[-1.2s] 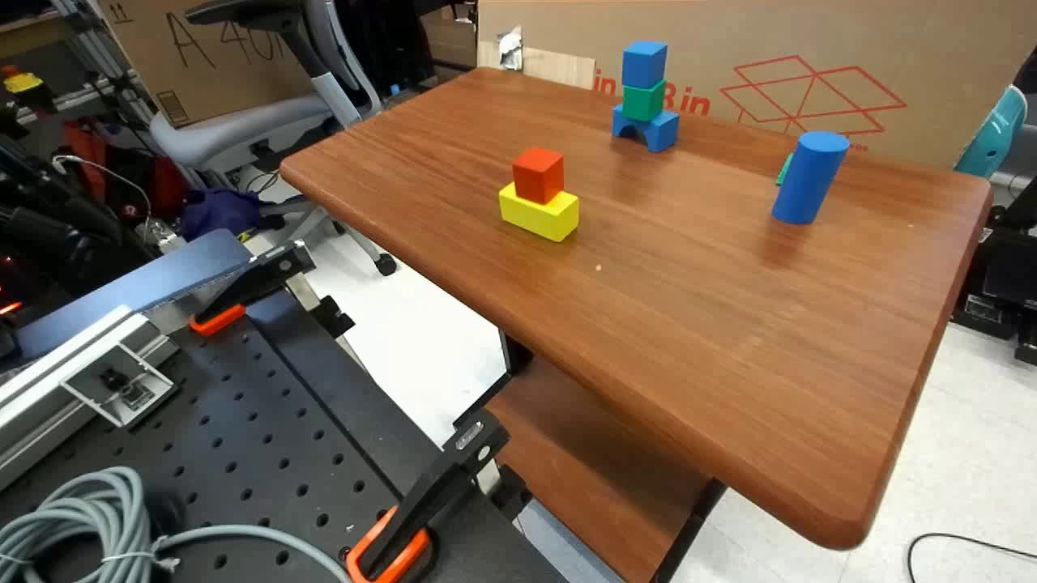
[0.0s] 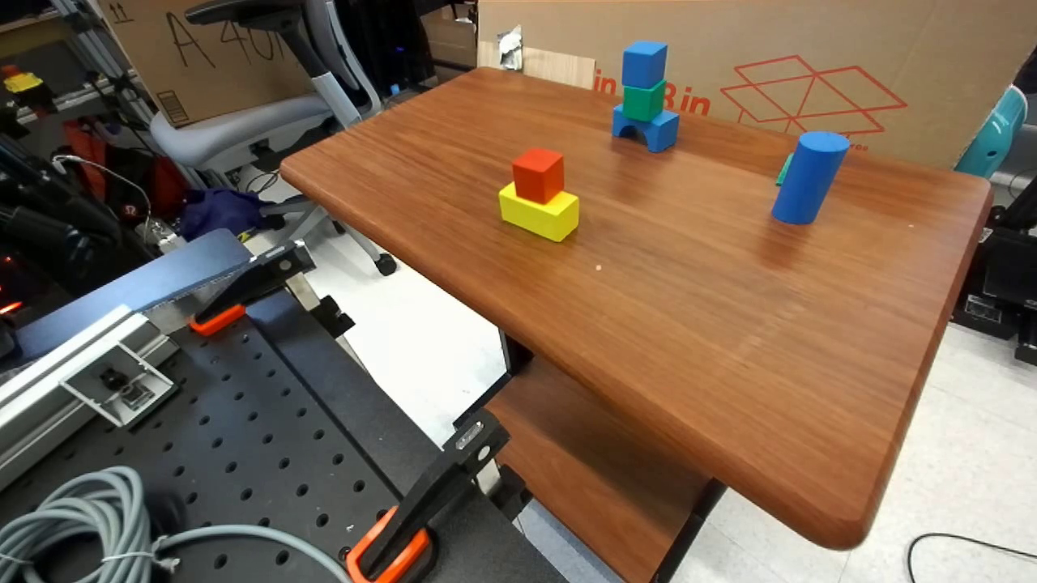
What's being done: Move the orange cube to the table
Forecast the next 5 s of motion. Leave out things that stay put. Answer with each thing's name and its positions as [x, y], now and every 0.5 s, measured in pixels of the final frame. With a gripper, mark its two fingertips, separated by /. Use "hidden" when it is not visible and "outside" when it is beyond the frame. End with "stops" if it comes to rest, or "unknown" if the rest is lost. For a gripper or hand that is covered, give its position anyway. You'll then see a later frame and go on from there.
orange cube: [538, 175] [538, 175] [538, 175] [538, 175] [538, 175] [538, 175] [536, 174] [524, 171] [497, 155] [473, 138] [479, 152]
gripper: outside outside [580, 14]/[478, 1] [596, 69]/[499, 49] [590, 121]/[501, 96] [590, 154]/[505, 125] [582, 192]/[513, 165] [553, 194]/[524, 182] [514, 176]/[488, 166] [488, 145]/[465, 137] [498, 171]/[477, 161]

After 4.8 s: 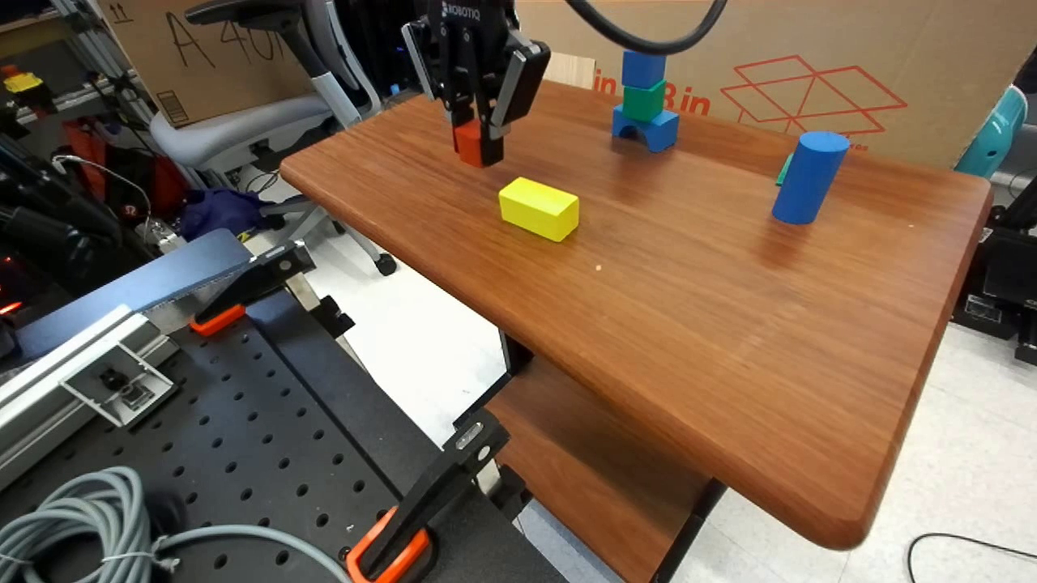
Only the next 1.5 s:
orange cube: [476, 141] [483, 167] stops
gripper: [496, 160]/[474, 150] [502, 183]/[481, 172] [510, 182]/[483, 168] [549, 119]/[487, 95]

